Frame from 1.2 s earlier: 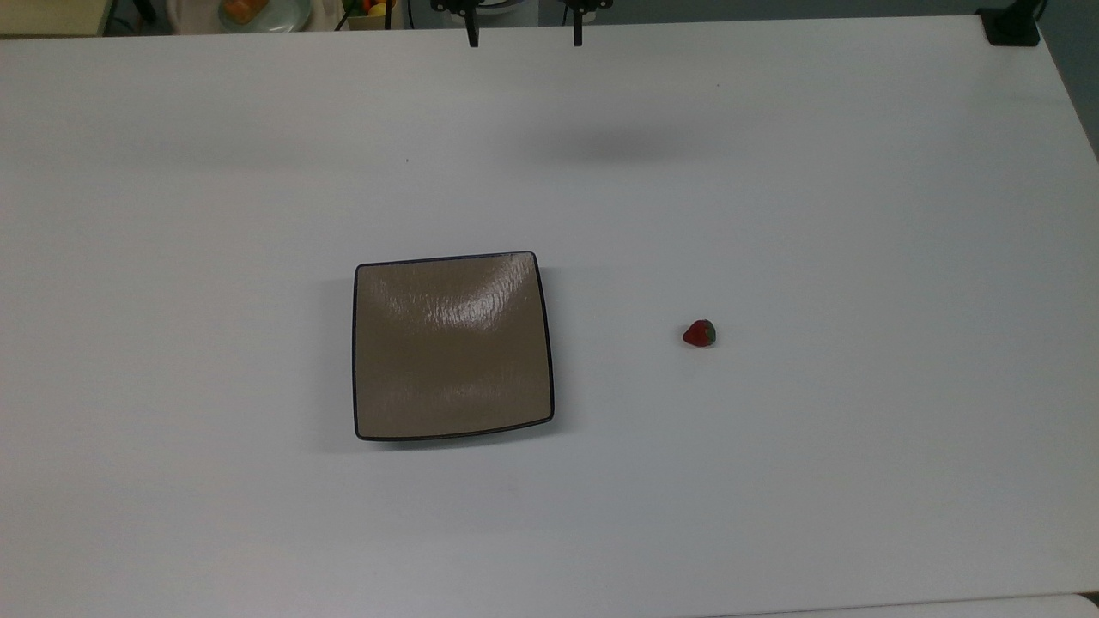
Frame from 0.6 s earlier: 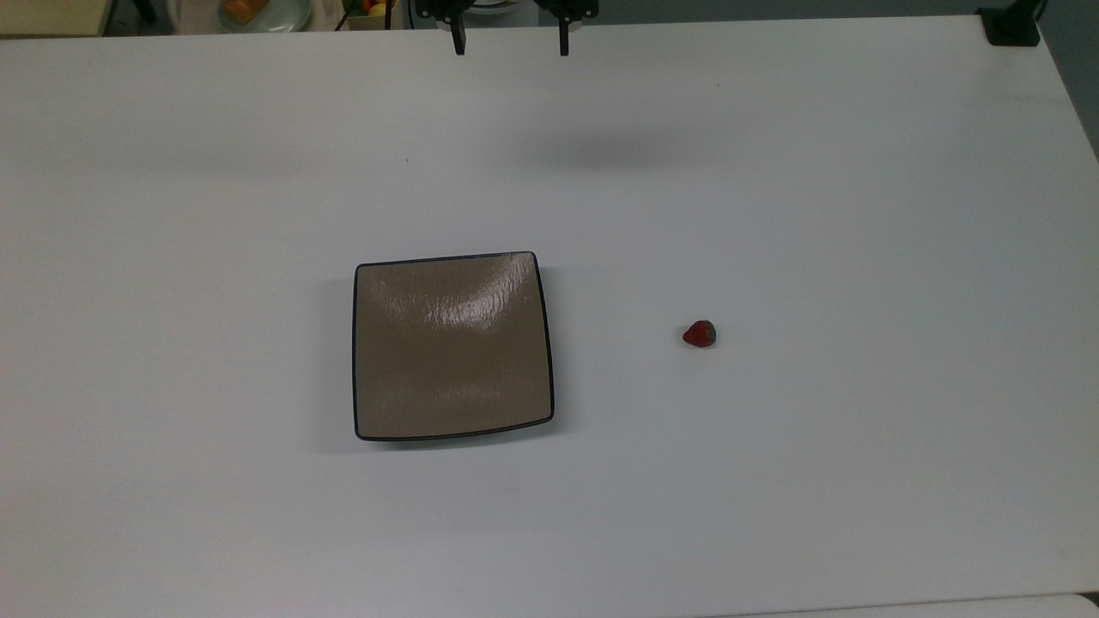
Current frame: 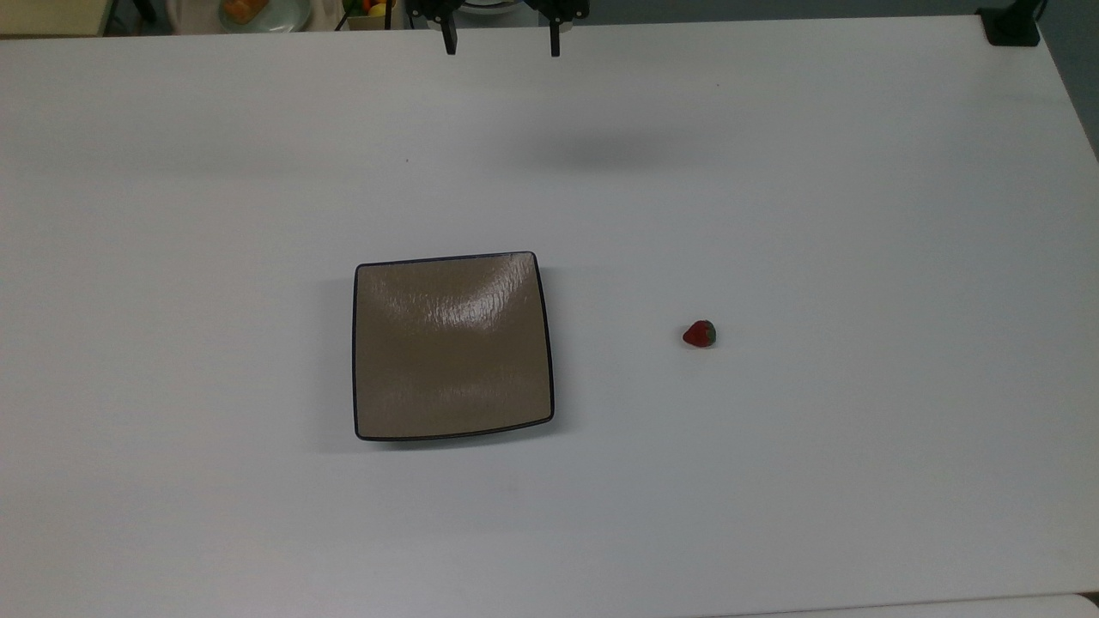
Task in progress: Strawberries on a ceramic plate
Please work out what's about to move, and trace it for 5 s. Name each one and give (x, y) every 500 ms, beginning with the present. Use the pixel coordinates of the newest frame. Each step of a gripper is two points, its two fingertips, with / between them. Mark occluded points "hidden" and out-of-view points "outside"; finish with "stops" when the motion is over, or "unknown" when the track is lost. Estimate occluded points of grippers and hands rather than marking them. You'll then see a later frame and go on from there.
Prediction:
gripper: (458, 48)/(551, 50) (456, 47)/(550, 49) (447, 47)/(541, 50) (491, 78)/(583, 77) (558, 143)/(648, 138) (613, 215)/(700, 213) (646, 270)/(726, 266) (653, 314)/(731, 309) (663, 334)/(738, 327) (672, 346)/(731, 340) (688, 350)/(717, 346)

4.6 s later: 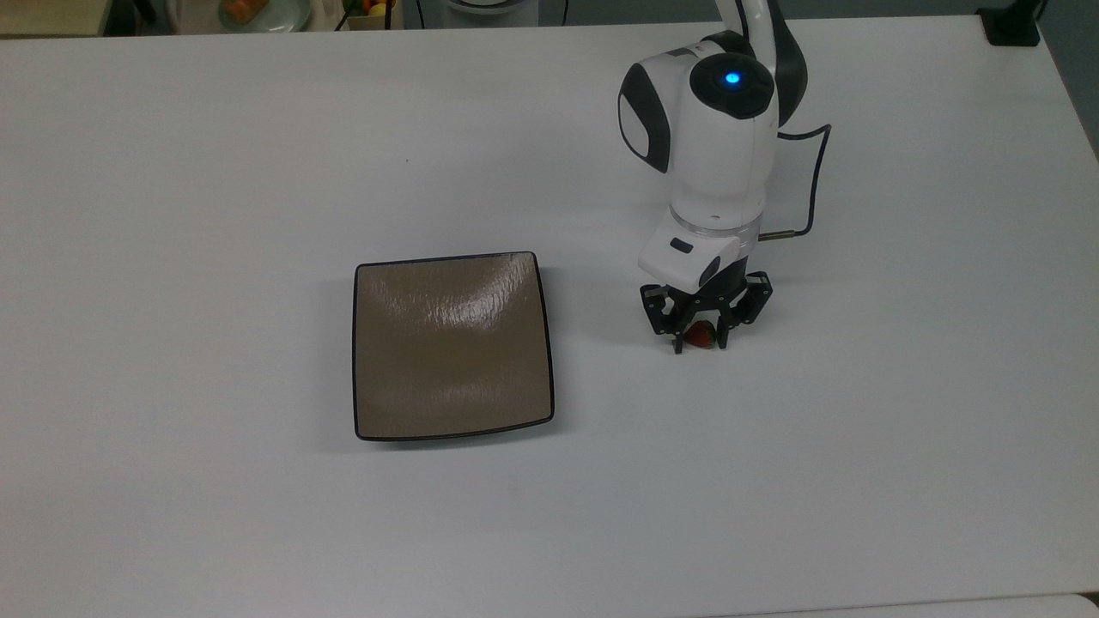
red strawberry: (701, 333) (707, 325) (692, 291) (622, 208) (528, 175) (452, 190) (436, 262) (444, 325) (453, 343) stops
gripper: (681, 348)/(723, 343) (691, 350)/(720, 347) (683, 310)/(715, 307) (605, 223)/(641, 223) (506, 181)/(544, 176) (429, 199)/(465, 193) (417, 282)/(450, 278) (431, 343)/(462, 339) (433, 354)/(473, 349) (410, 320)/(493, 309) (397, 136)/(488, 121)

